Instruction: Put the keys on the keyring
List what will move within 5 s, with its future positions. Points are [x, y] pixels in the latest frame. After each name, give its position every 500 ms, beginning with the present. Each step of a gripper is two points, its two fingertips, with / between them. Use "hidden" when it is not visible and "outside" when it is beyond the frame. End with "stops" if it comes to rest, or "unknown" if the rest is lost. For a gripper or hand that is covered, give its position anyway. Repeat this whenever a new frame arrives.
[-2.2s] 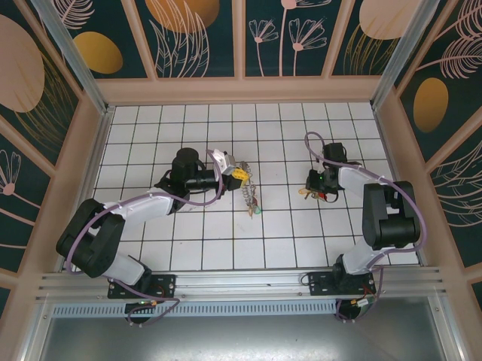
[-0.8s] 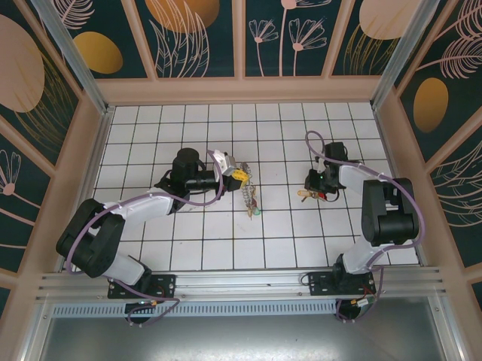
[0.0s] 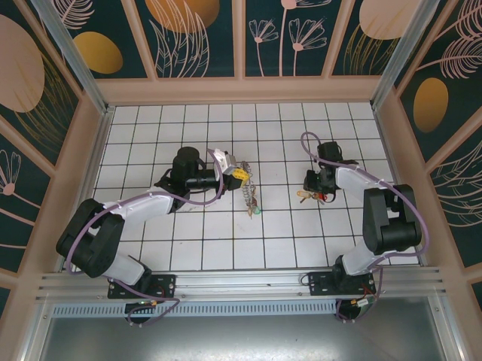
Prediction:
key with yellow tag: [304, 196] [304, 196] [304, 196] [304, 196] [301, 196] [294, 196] [289, 196] stops
robot's right gripper: [308, 186]/[315, 187] [309, 187]/[314, 188] [308, 189]/[314, 190] [309, 190]/[314, 191] [308, 192]/[310, 192] [295, 192]/[296, 192] stops

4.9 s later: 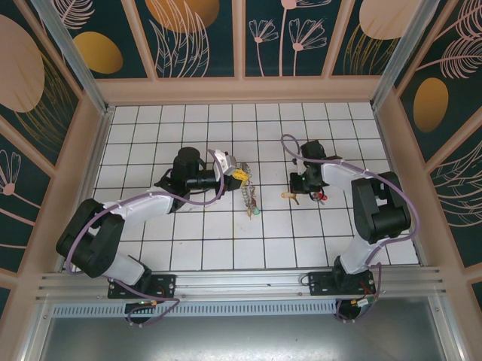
key with yellow tag: [290, 196] [290, 196] [290, 196] [290, 196] hidden [277, 182] [271, 185] [275, 195] [281, 194] stops
robot's right gripper: [293, 189]/[294, 189] [293, 189]/[295, 189] [293, 188]/[294, 188] [292, 184]/[292, 184] [286, 171]/[286, 171] [277, 177]/[277, 177] [269, 175]/[269, 174] [276, 191]/[276, 191] [277, 184]/[277, 184] stops

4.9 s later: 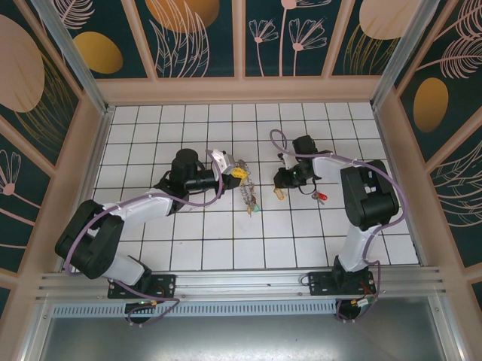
key with yellow tag: [279, 193] [279, 193] [279, 189] [270, 186] [261, 182] [253, 180] [252, 179] [252, 178] stops
robot's right gripper: [276, 185]/[278, 184] [277, 186]/[278, 186] [277, 182]/[277, 181] [278, 175]/[278, 175] [262, 178]/[262, 178] [252, 175]/[252, 174] [251, 174]/[251, 174] [251, 172]/[251, 172] [253, 168]/[253, 168] [252, 167]/[252, 167] [249, 170]/[250, 170]

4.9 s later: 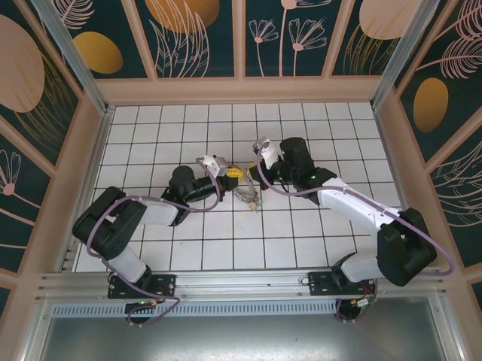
key with yellow tag: [250, 174] [251, 177] [251, 180] [251, 184] hidden [285, 191] stops
robot's left gripper: [243, 174]/[243, 174] [241, 174]/[242, 175] [243, 172]/[244, 174] [244, 173]/[246, 176] [245, 173]/[246, 175] [242, 173]/[243, 175] [233, 167]/[235, 169] [229, 160]/[234, 163] [230, 182]/[236, 181] [231, 189]/[238, 186] [230, 188]/[237, 185]
robot's right gripper: [250, 168]/[250, 168] [249, 171]/[249, 171] [249, 172]/[249, 172] [248, 172]/[248, 172] [247, 172]/[248, 172] [269, 175]/[269, 175] [287, 193]/[287, 193] [280, 181]/[286, 181] [263, 168]/[270, 168] [259, 175]/[266, 175] [261, 179]/[262, 179]

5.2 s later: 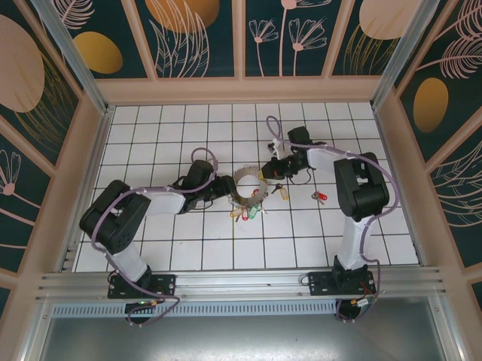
large metal keyring disc with tagged keys: [249, 186] [251, 158] [245, 145] [246, 136] [250, 130] [252, 140] [251, 148] stops
robot's left gripper: [226, 187]/[234, 183] [211, 168]/[225, 161] [231, 149]/[236, 145] [228, 137]/[228, 136] [240, 123]/[241, 123] [242, 132]/[243, 133] [242, 138]/[242, 140] stops
robot's right gripper: [261, 176]/[261, 176] [269, 153]/[269, 153] [265, 142]/[265, 142] [270, 142]/[275, 142] [284, 156]/[292, 149] [273, 171]/[278, 164] [276, 170]/[282, 163] [273, 173]/[276, 169] [268, 175]/[271, 171] [268, 173]/[271, 169] [269, 170]/[272, 167]

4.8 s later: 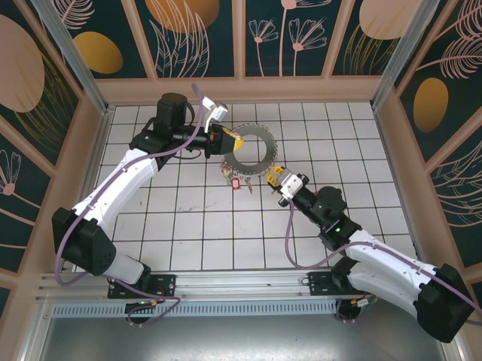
large metal keyring disc with tagged keys: [250, 150] [250, 150] [250, 151] [249, 156] [248, 162] [247, 169] [247, 176] [244, 182] [242, 190] [247, 188] [249, 185]
robot's left gripper: [241, 140]/[242, 141] [241, 140]/[242, 141] [241, 140]/[242, 141] [238, 144]/[239, 144] [238, 156]/[239, 155] [226, 171]/[233, 167] [215, 166]/[222, 165] [236, 168]/[240, 170] [249, 168]/[252, 168] [242, 164]/[248, 165] [243, 182]/[253, 187]
robot's right gripper: [268, 172]/[271, 168] [269, 169]/[271, 167] [270, 167]/[270, 167] [272, 169]/[272, 169] [271, 174]/[271, 174] [263, 169]/[263, 168] [257, 171]/[257, 171] [255, 180]/[255, 180] [254, 188]/[254, 188] [257, 179]/[257, 179] [258, 174]/[259, 174]

